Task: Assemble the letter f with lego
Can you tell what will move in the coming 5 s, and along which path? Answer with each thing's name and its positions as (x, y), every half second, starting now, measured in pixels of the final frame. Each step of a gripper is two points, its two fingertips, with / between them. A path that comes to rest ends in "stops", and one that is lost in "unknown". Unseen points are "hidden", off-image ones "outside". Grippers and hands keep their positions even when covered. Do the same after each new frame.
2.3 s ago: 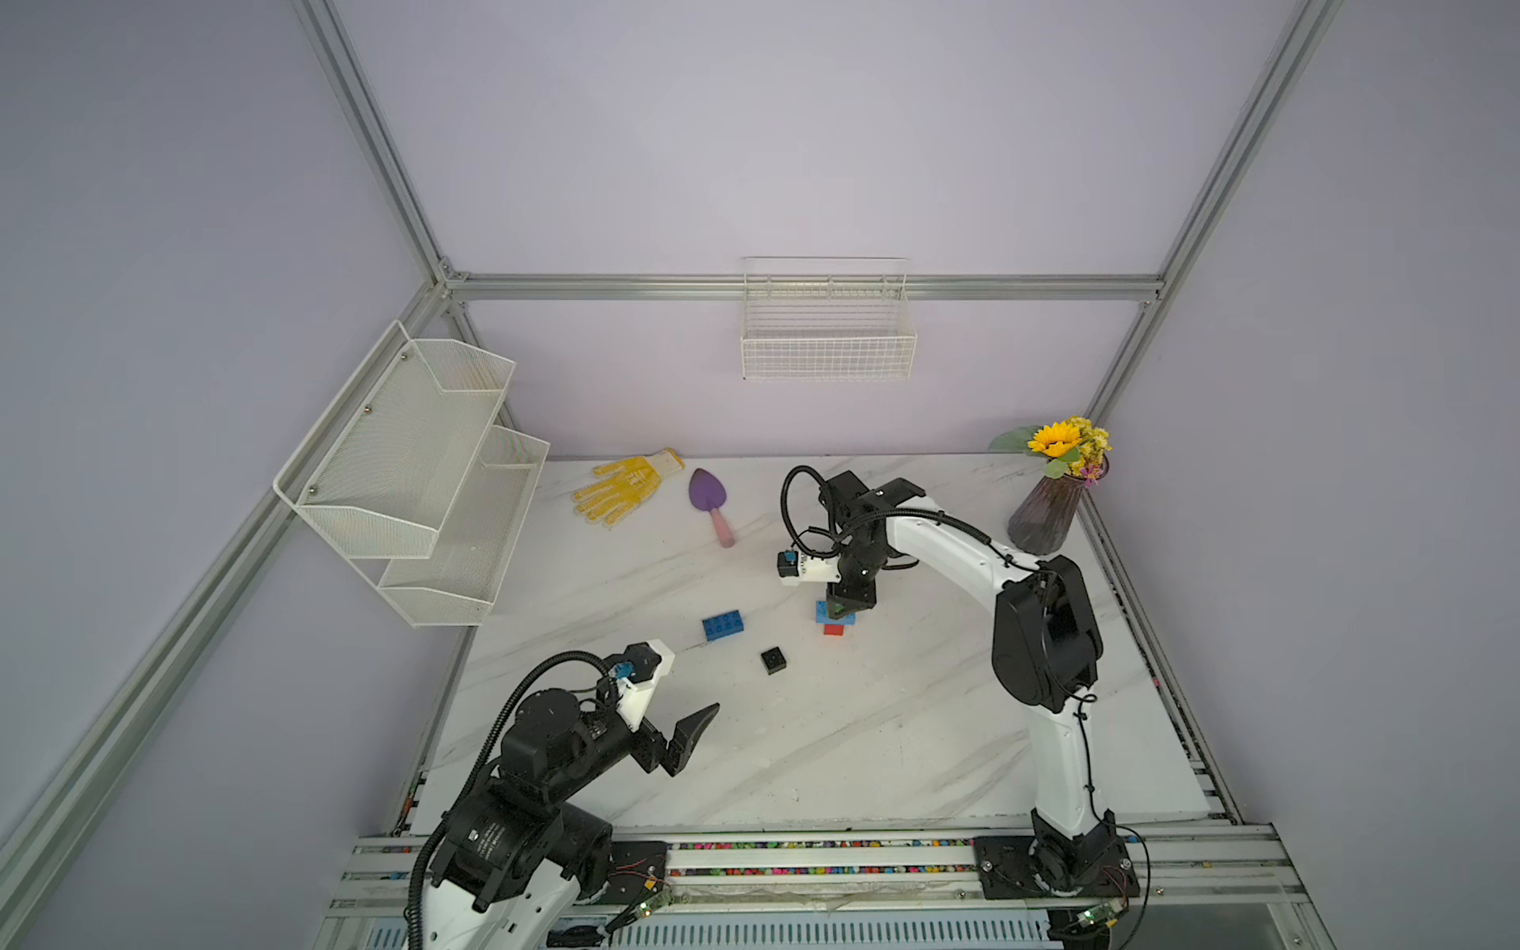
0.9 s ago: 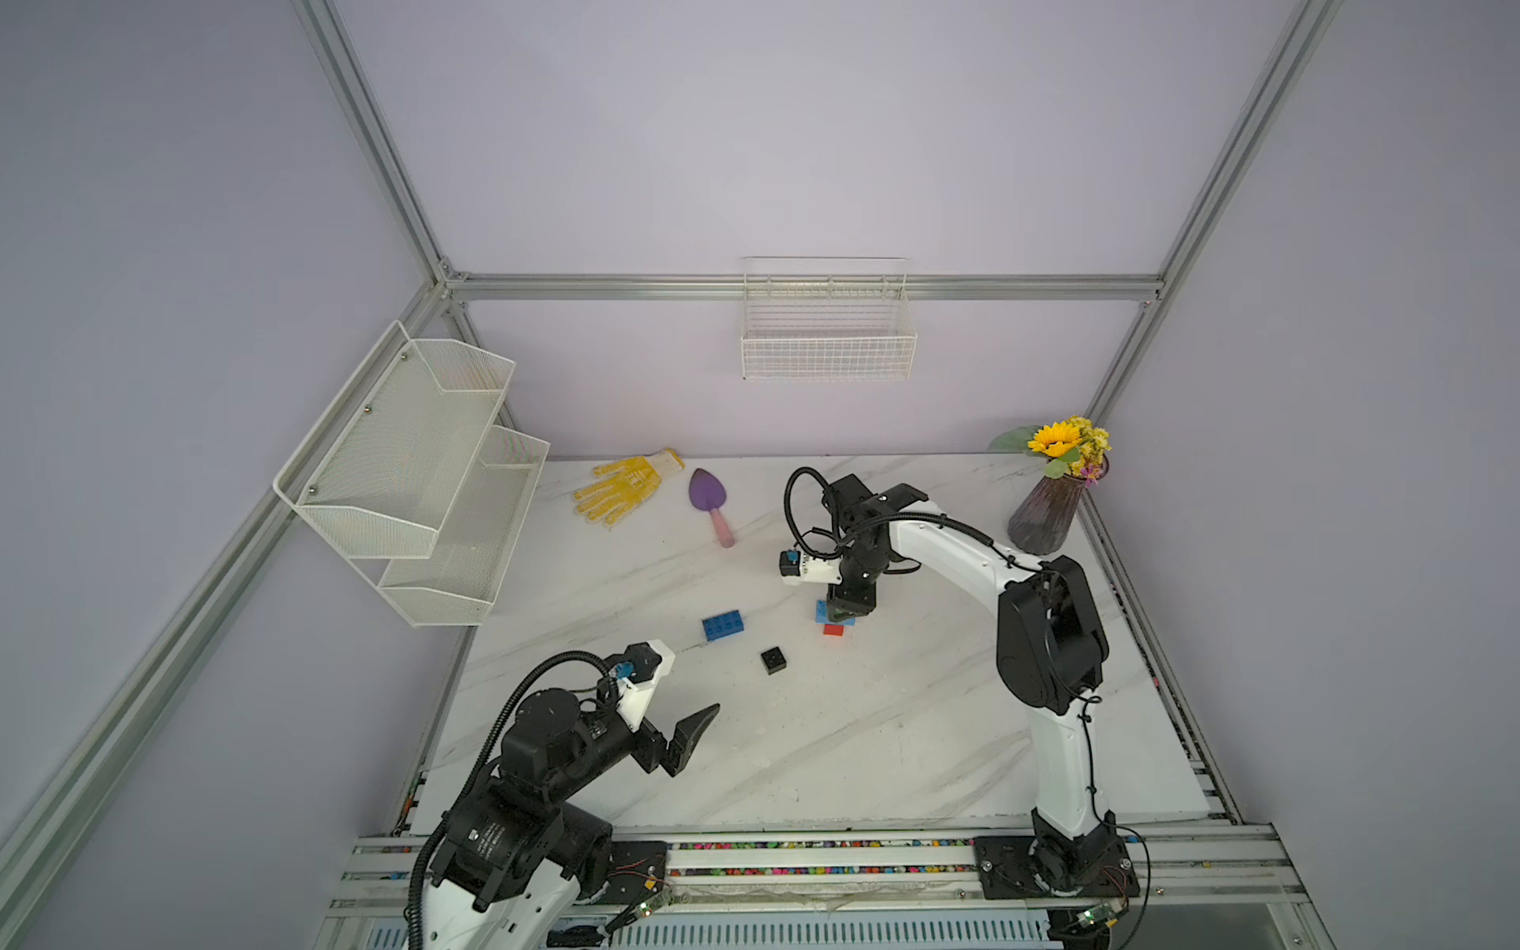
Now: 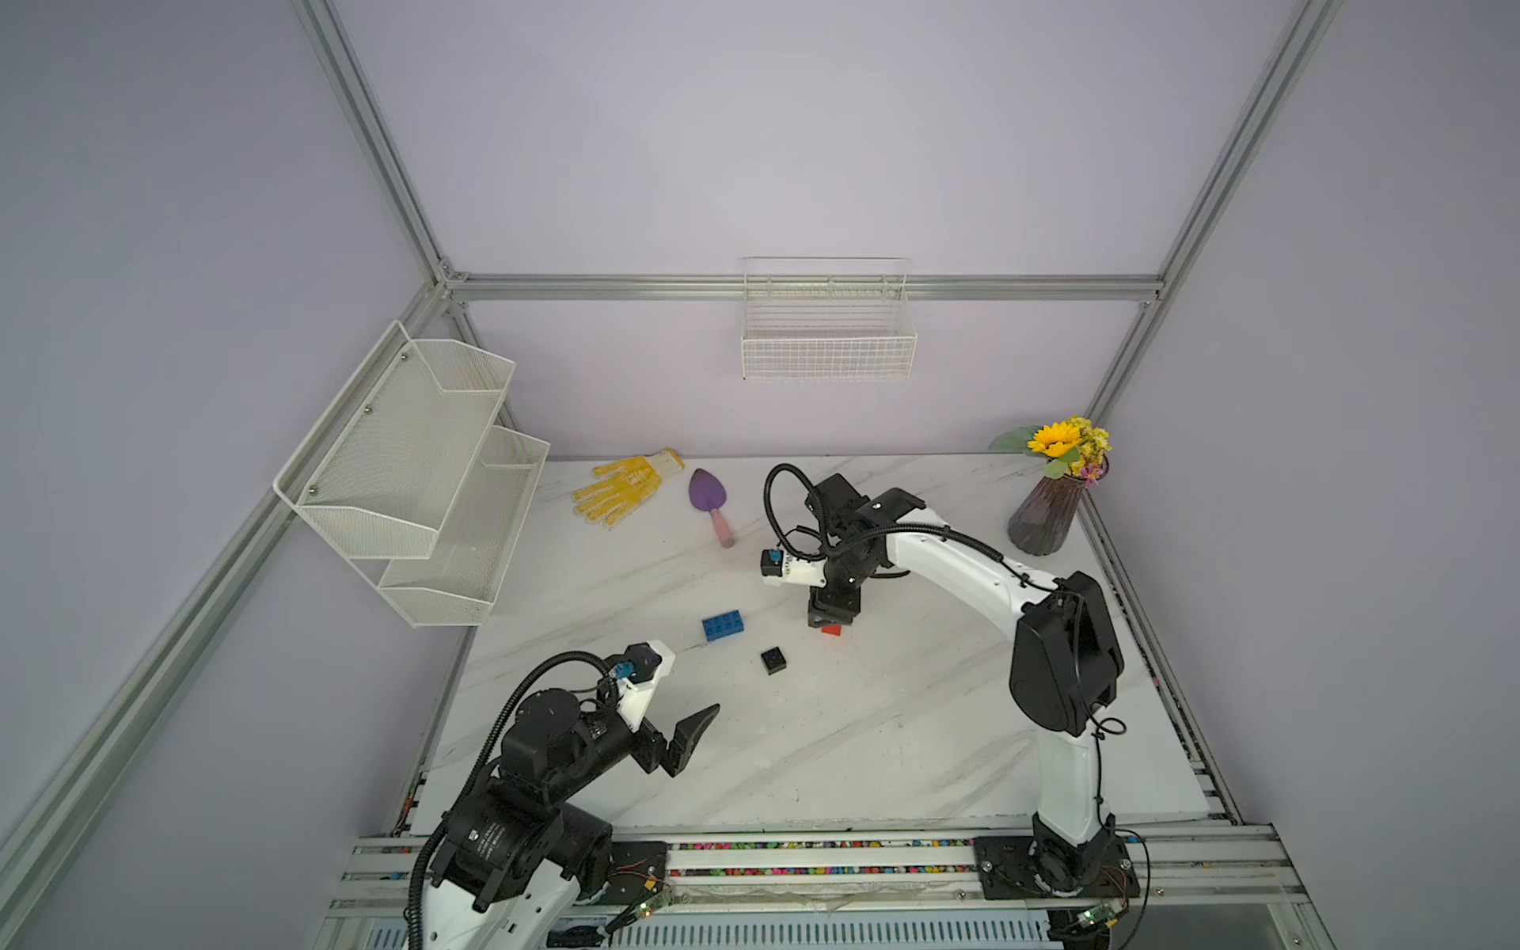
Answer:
small black lego brick: (774, 660) (774, 660) (774, 660) (771, 655) (775, 632) (814, 588) (831, 591) stops
robot's right gripper: (811, 626)/(813, 594) (788, 660)/(781, 624) (783, 678)/(773, 643) (769, 666)/(764, 649) (768, 642)/(764, 625) (815, 592)/(817, 574) (829, 602)/(832, 584) stops

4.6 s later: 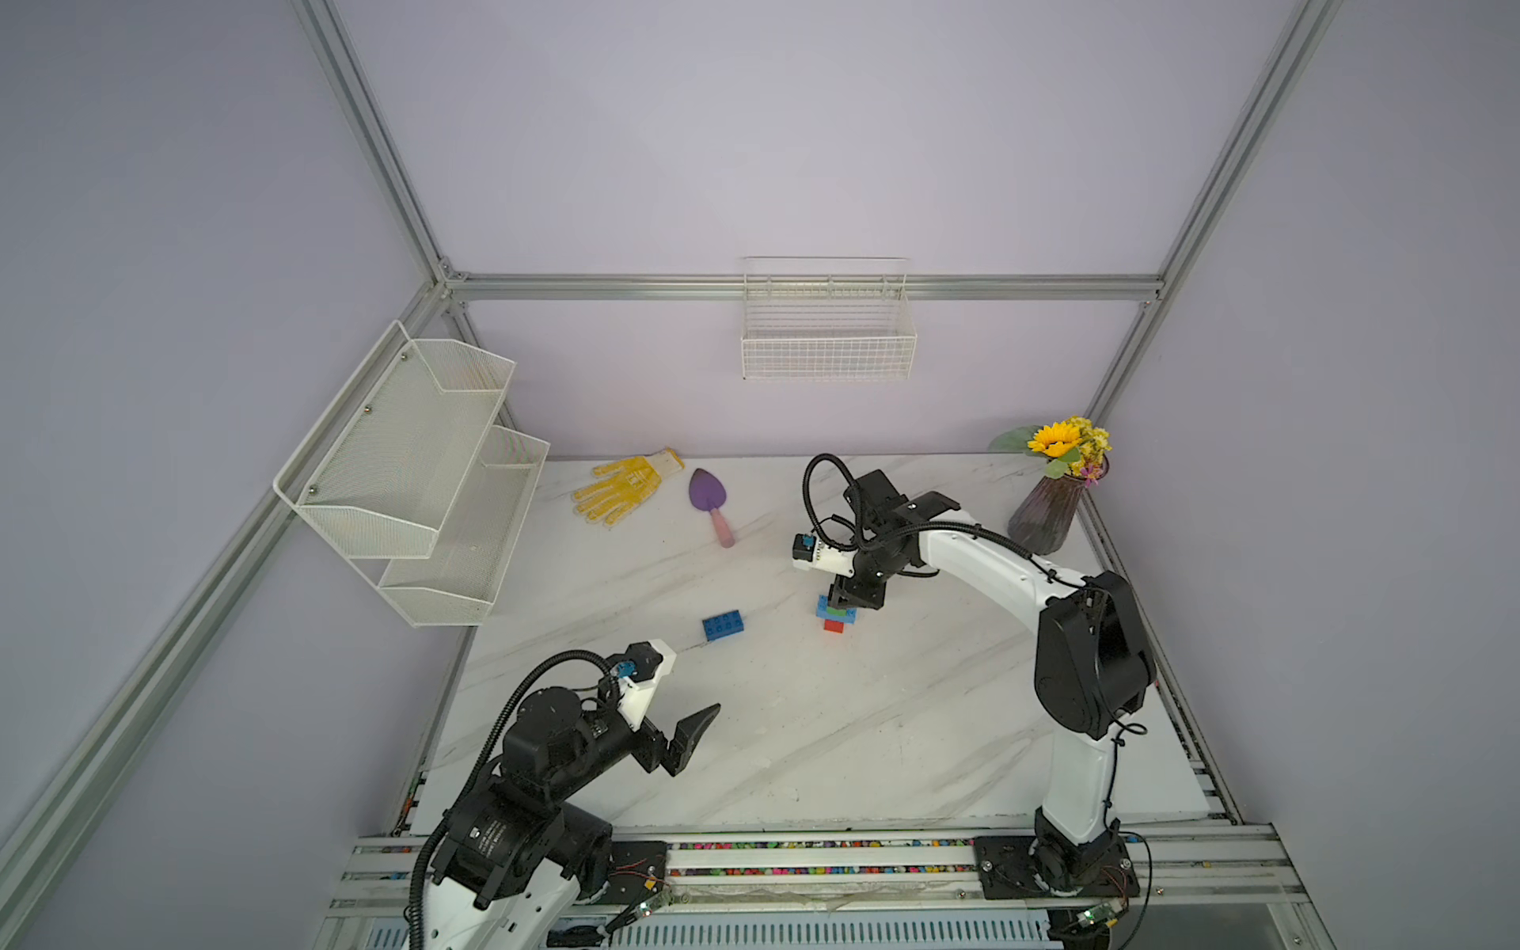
robot's right gripper: (836, 605)/(839, 589) (836, 606)/(839, 590) (831, 606)/(834, 589) (833, 604)/(836, 587) (838, 610)/(843, 583) (814, 594)/(818, 562) (756, 610)/(753, 575) (723, 634)/(716, 599) (715, 647)/(709, 612) (714, 644)/(709, 618) (714, 642)/(711, 625)

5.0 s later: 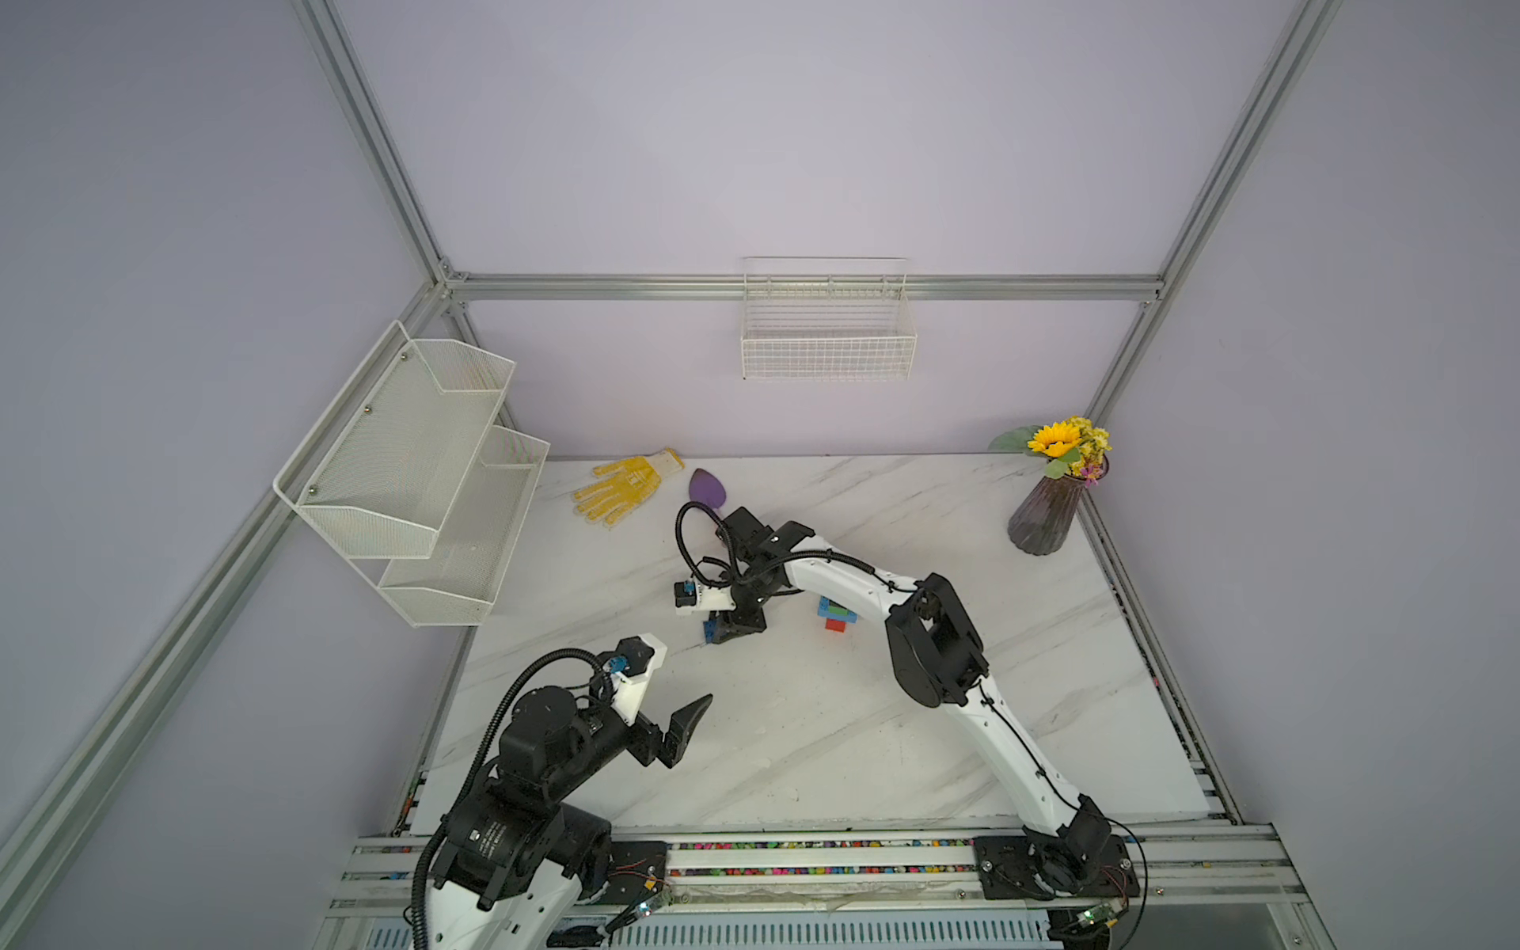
long dark blue lego brick: (722, 625) (758, 572) (822, 549) (850, 582) stops
robot's right gripper: (714, 642)/(711, 625) (747, 586)/(748, 568) (809, 561)/(812, 541) (839, 594)/(842, 575) stops

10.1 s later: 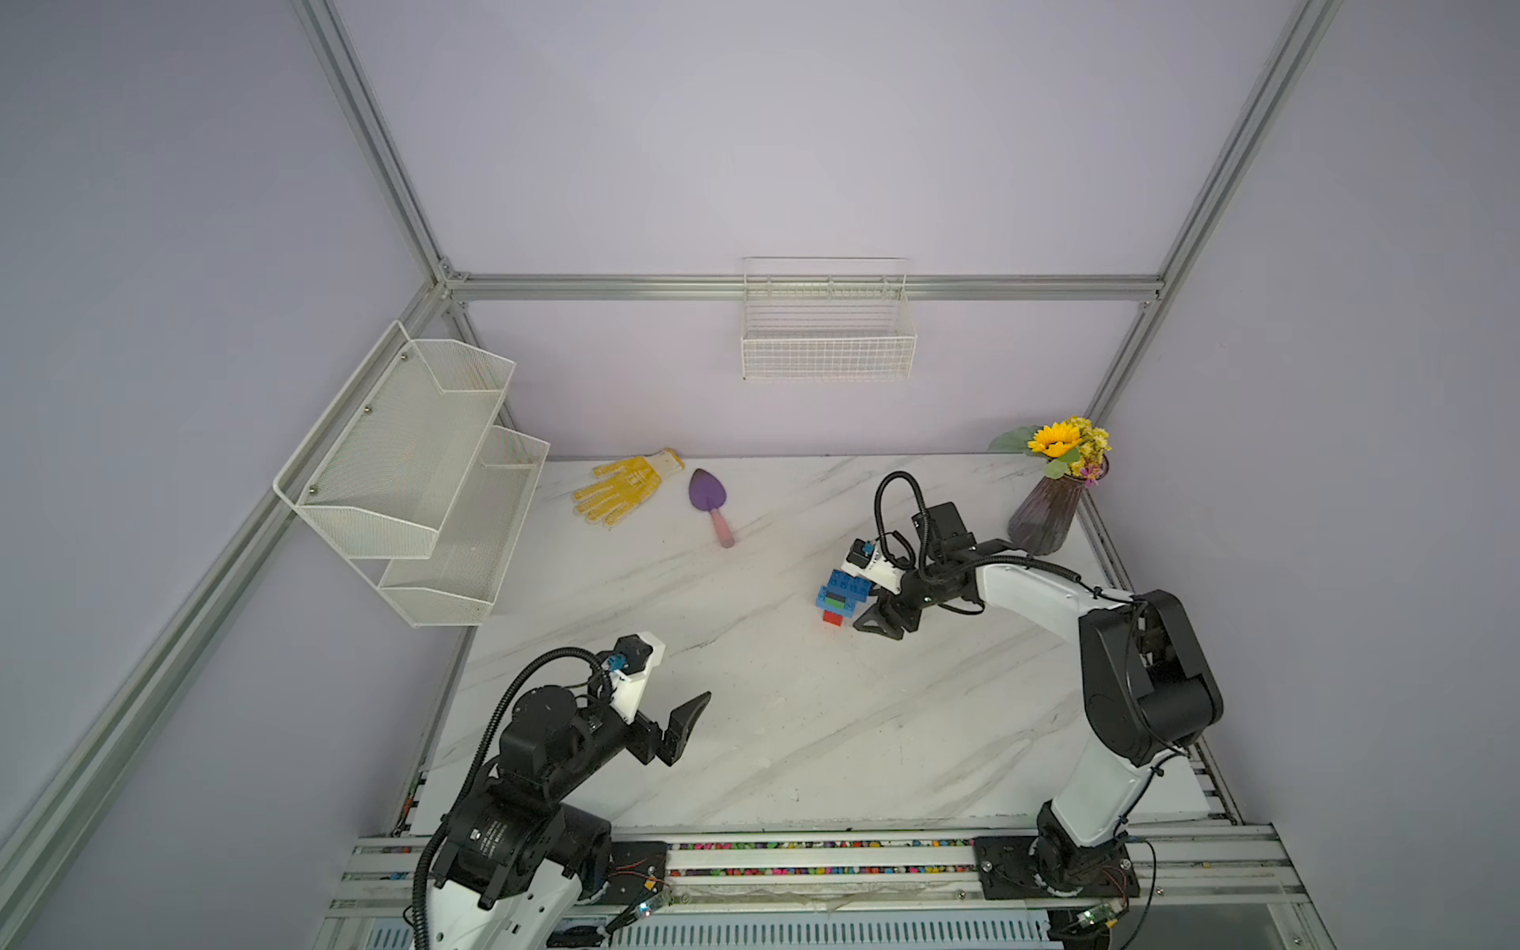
small red lego brick: (834, 617) (834, 617) (831, 614) (826, 606) (819, 596) (810, 582) stops
long light blue lego brick: (834, 603) (834, 603) (834, 600) (831, 591) (824, 579) (817, 563) stops
small green lego brick: (836, 598) (836, 598) (836, 595) (833, 587) (826, 575) (822, 558) stops
small black lego brick: (838, 589) (838, 589) (838, 586) (836, 576) (831, 563) (826, 546) (831, 546) stops
long dark blue lego brick: (848, 584) (848, 584) (849, 580) (847, 569) (843, 556) (838, 534) (846, 534) stops
robot's left gripper: (654, 651)/(708, 694) (651, 650)/(706, 692) (649, 649)/(704, 690) (645, 648)/(701, 687) (667, 600)/(721, 637) (731, 518)/(768, 567) (769, 504)/(781, 556) (802, 534)/(803, 579) (808, 545)/(808, 585) (817, 541)/(816, 575) (818, 544)/(818, 568)
robot's right gripper: (856, 626)/(867, 593) (847, 616)/(859, 583) (842, 611)/(852, 585) (842, 607)/(847, 592) (834, 589)/(837, 575) (829, 573)/(830, 559) stops

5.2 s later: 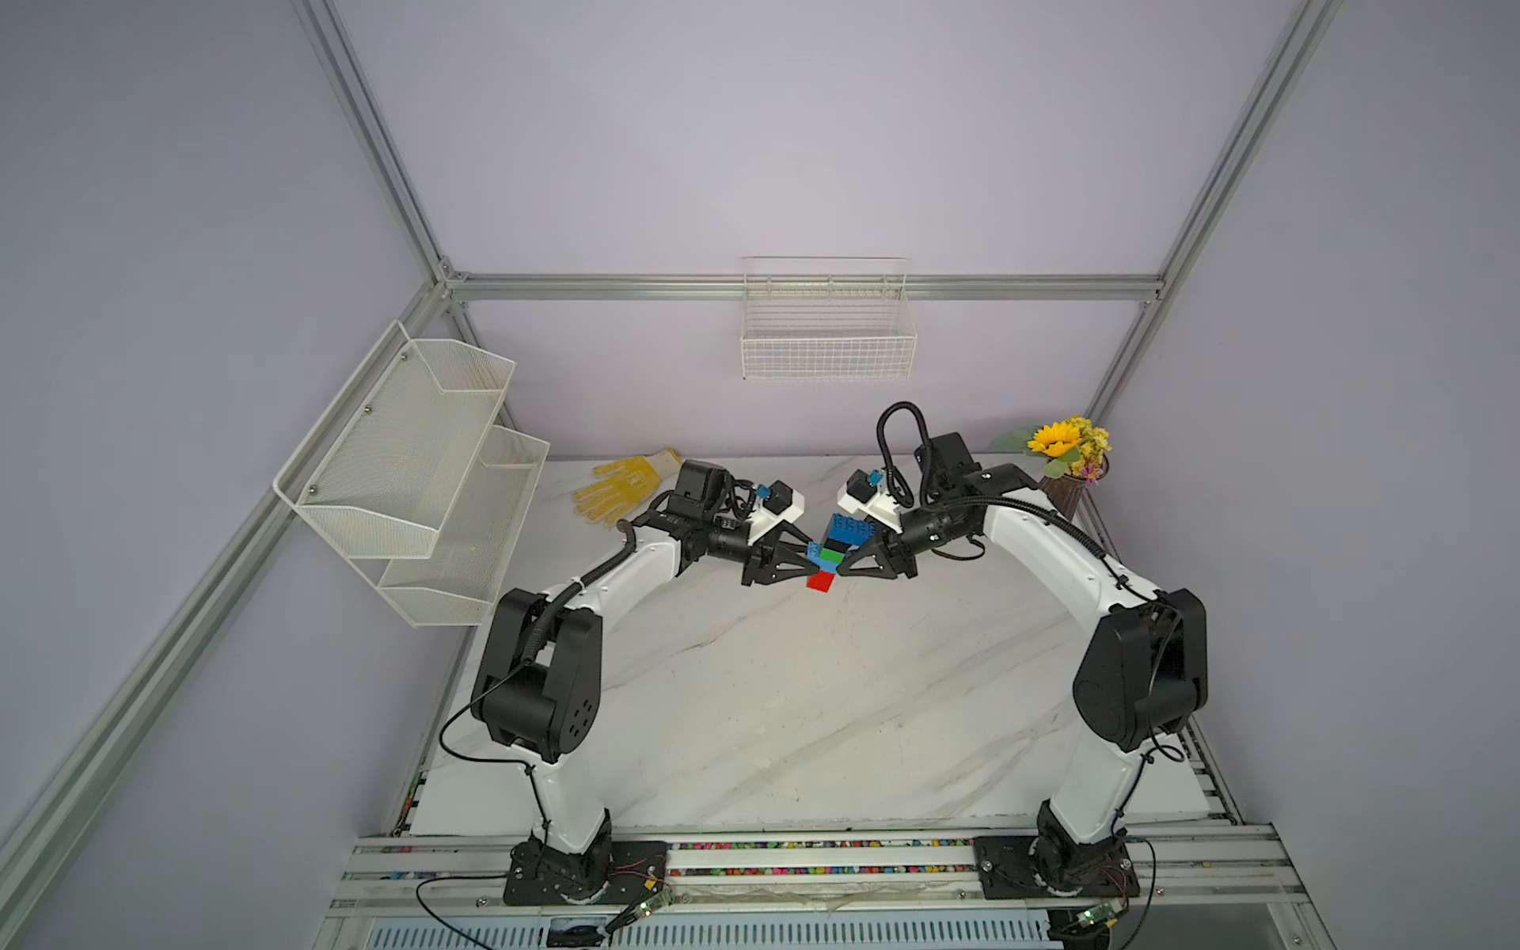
small red lego brick: (819, 579) (821, 579) (822, 578) (822, 577) (815, 576) (807, 570) (805, 573) (805, 581) (806, 596) (807, 610) (805, 617)
long light blue lego brick: (824, 560) (824, 562) (827, 563) (829, 561) (822, 559) (814, 553) (810, 555) (809, 562) (810, 577) (810, 591) (807, 596)
small green lego brick: (831, 556) (831, 558) (834, 558) (836, 558) (828, 555) (818, 548) (811, 546) (806, 550) (809, 565) (810, 579) (807, 587)
small black lego brick: (838, 541) (838, 543) (840, 545) (841, 546) (833, 544) (822, 535) (812, 532) (805, 536) (806, 552) (807, 568) (805, 575)
long dark blue lego brick: (850, 530) (850, 532) (852, 533) (853, 534) (846, 533) (834, 524) (823, 521) (815, 527) (816, 542) (817, 558) (815, 565)
robot's left gripper: (819, 547)/(819, 568) (819, 550)/(819, 567) (821, 550)/(820, 567) (821, 548)/(821, 565) (813, 539)/(814, 557) (802, 540)/(804, 556) (798, 545)/(803, 554) (795, 563)/(801, 563) (797, 586)/(804, 585) (797, 596)/(804, 593) (794, 605)/(802, 601)
robot's right gripper: (838, 571)/(838, 556) (838, 571)/(838, 556) (838, 577)/(838, 548) (838, 580)/(838, 545) (839, 582)/(840, 541) (859, 577)/(863, 536) (875, 583)/(881, 541) (879, 603)/(886, 563) stops

